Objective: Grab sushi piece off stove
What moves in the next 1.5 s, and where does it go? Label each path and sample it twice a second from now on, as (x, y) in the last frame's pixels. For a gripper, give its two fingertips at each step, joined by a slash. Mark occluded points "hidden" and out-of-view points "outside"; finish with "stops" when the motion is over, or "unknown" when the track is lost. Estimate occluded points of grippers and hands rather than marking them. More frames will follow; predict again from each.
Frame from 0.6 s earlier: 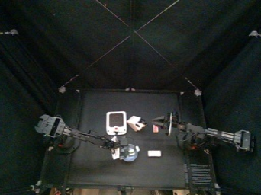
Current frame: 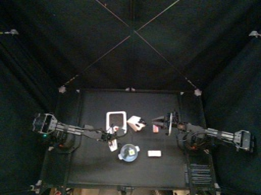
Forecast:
left gripper: (121, 130)/(120, 139) (115, 119)/(122, 123) (114, 118)/(123, 121) (115, 119)/(124, 121)

